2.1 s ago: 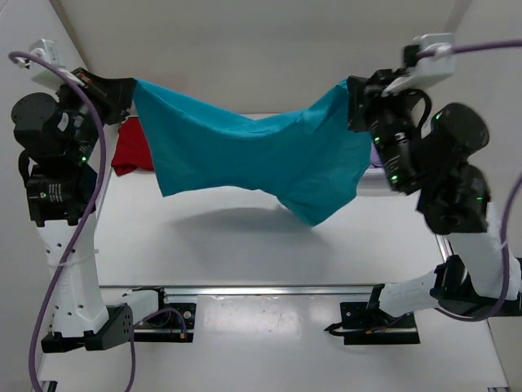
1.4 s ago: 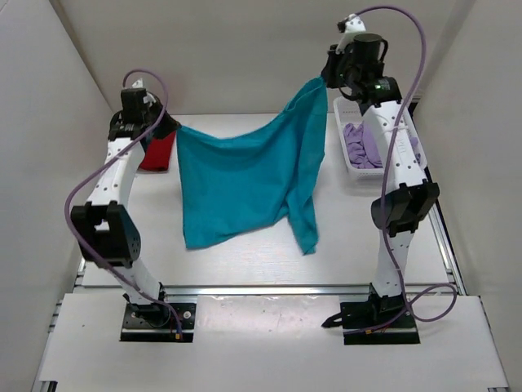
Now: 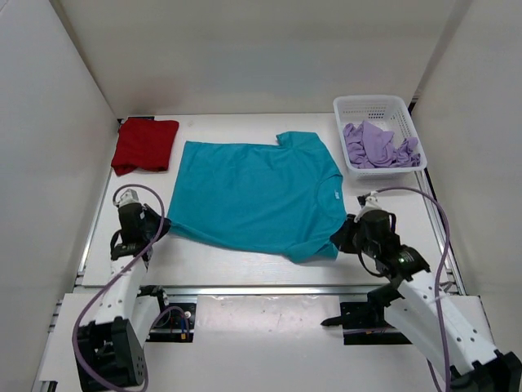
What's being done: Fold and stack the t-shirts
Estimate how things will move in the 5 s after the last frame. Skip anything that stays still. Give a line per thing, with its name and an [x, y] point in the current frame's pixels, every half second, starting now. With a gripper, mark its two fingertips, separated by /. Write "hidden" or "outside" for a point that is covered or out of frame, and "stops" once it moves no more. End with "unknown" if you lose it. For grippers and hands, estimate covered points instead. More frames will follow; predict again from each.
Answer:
teal t-shirt: [260, 195] [262, 194] [260, 187] [260, 184] [260, 182] [260, 182] [260, 182] [260, 183] [260, 193] [259, 203] [259, 203]
robot's left gripper: [168, 221]/[168, 221] [172, 217]/[172, 217] [176, 190]/[176, 190] [173, 193]/[173, 193] [160, 192]/[170, 183] [167, 222]/[176, 211] [173, 216]/[176, 213] [173, 213]/[173, 213] [171, 229]/[171, 229] [160, 237]/[173, 225] [221, 229]/[226, 228]
robot's right gripper: [331, 237]/[331, 237] [339, 233]/[339, 233] [336, 198]/[336, 198] [332, 178]/[332, 178] [326, 173]/[333, 175] [339, 222]/[346, 225] [341, 224]/[344, 225] [344, 223]/[344, 223] [350, 237]/[350, 237] [348, 233]/[349, 234] [307, 225]/[307, 225]

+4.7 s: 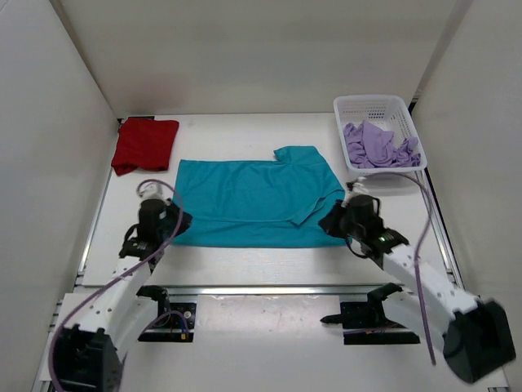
teal t-shirt: [259, 203] [259, 203] [259, 203] [259, 203] [259, 203] [259, 203] [259, 212] [260, 218] stops
robot's left gripper: [187, 219]/[192, 217] [227, 227]/[232, 226] [226, 231]/[231, 230] [251, 229]/[256, 229] [242, 236]/[247, 236] [243, 234]/[249, 234] [238, 242]/[242, 241] [228, 241]/[235, 239] stops
robot's right gripper: [320, 222]/[320, 222] [306, 223]/[306, 223] [292, 197]/[292, 197] [297, 218]/[297, 218] [287, 211]/[287, 211] [297, 205]/[297, 205] [299, 240]/[299, 240] [304, 210]/[311, 211] [302, 154]/[307, 155] [298, 161]/[309, 160] [306, 176]/[306, 176]

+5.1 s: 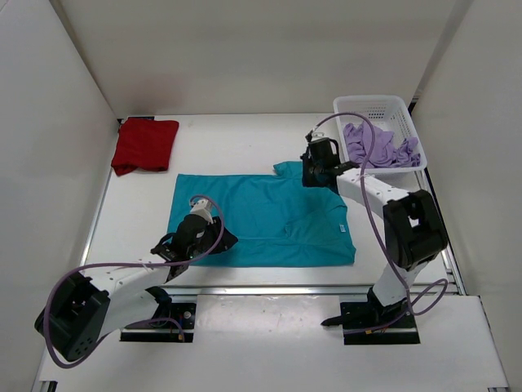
robot's left gripper: [230, 239]/[237, 238] [229, 239]/[236, 238] [228, 239]/[235, 238] [229, 239]/[236, 238] [229, 238]/[236, 237] [227, 235]/[234, 234] [223, 233]/[230, 232] [222, 232]/[229, 231] [221, 232]/[228, 230] [218, 231]/[226, 229] [206, 223]/[225, 215]
robot's right gripper: [304, 179]/[304, 179] [302, 159]/[312, 160] [300, 164]/[310, 164] [302, 162]/[314, 161] [308, 167]/[308, 167] [296, 205]/[298, 205] [312, 199]/[316, 199] [289, 208]/[289, 208] [282, 217]/[284, 216] [284, 221]/[290, 220] [276, 217]/[281, 216]

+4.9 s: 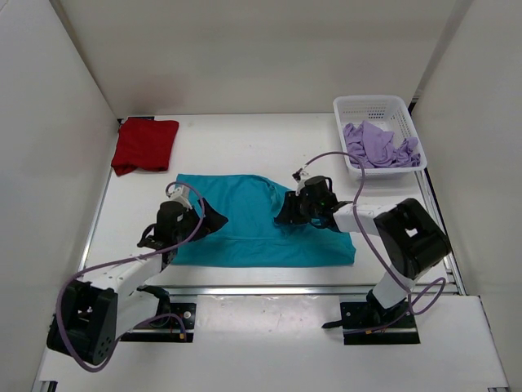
teal t-shirt: [256, 224] [256, 224] [256, 224] [256, 224] [259, 219] [260, 218] [260, 219] [260, 219] [259, 223] [258, 230] [259, 234]
robot's left gripper: [207, 227]/[226, 219] [206, 209]/[216, 204] [192, 194]/[198, 190] [185, 190]/[190, 185] [176, 182]/[185, 176] [175, 174]/[184, 168] [176, 175]/[183, 171] [180, 174]/[180, 174] [175, 172]/[176, 172] [168, 184]/[168, 184] [164, 213]/[168, 211]
robot's right gripper: [277, 218]/[282, 218] [273, 212]/[279, 212] [276, 212]/[277, 212] [277, 216]/[277, 216] [310, 152]/[310, 152] [315, 165]/[315, 165] [315, 170]/[315, 170] [314, 171]/[314, 171] [317, 183]/[317, 183] [328, 204]/[328, 204] [329, 245]/[329, 245]

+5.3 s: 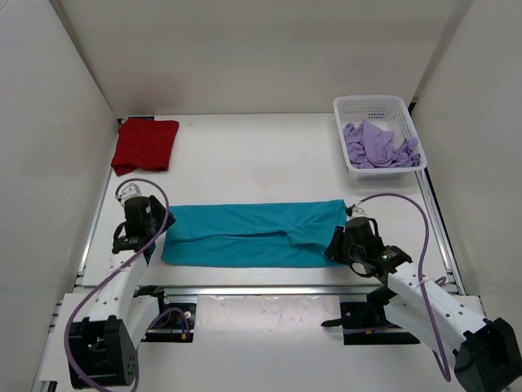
robot's left gripper: [157, 224]/[170, 213] [189, 217]/[198, 213] [199, 224]/[208, 221] [201, 223]/[209, 219] [202, 224]/[210, 220] [201, 224]/[210, 221] [202, 220]/[210, 217] [201, 221]/[210, 217] [201, 219]/[209, 214] [192, 218]/[198, 212] [187, 219]/[193, 212]
robot's right gripper: [326, 252]/[329, 253] [300, 241]/[300, 241] [287, 240]/[290, 238] [289, 242]/[294, 239] [290, 243]/[295, 241] [293, 244]/[293, 244] [285, 247]/[286, 246] [295, 231]/[295, 231] [339, 212]/[345, 214] [340, 208]/[340, 208] [339, 202]/[344, 204]

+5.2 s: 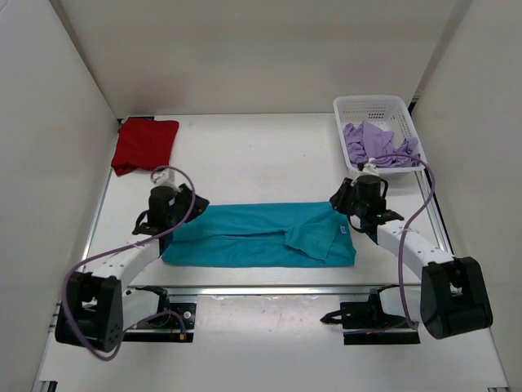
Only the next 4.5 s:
teal t-shirt: [259, 235] [250, 222] [250, 187] [250, 177] [253, 181] [269, 189] [278, 191] [277, 195] [274, 202] [273, 186]
robot's left gripper: [200, 206]/[209, 201] [221, 221]/[231, 220] [218, 221]/[229, 220] [214, 229]/[226, 228] [210, 226]/[214, 225] [225, 240]/[234, 241] [228, 247]/[249, 250] [248, 254]/[252, 255] [244, 270]/[245, 270] [246, 194]/[246, 194]
robot's right gripper: [331, 199]/[334, 200] [301, 216]/[301, 216] [267, 146]/[275, 146] [254, 224]/[263, 222] [240, 216]/[242, 216] [294, 216]/[299, 217] [306, 253]/[312, 253] [306, 259]/[306, 259] [299, 268]/[299, 268] [308, 207]/[308, 207]

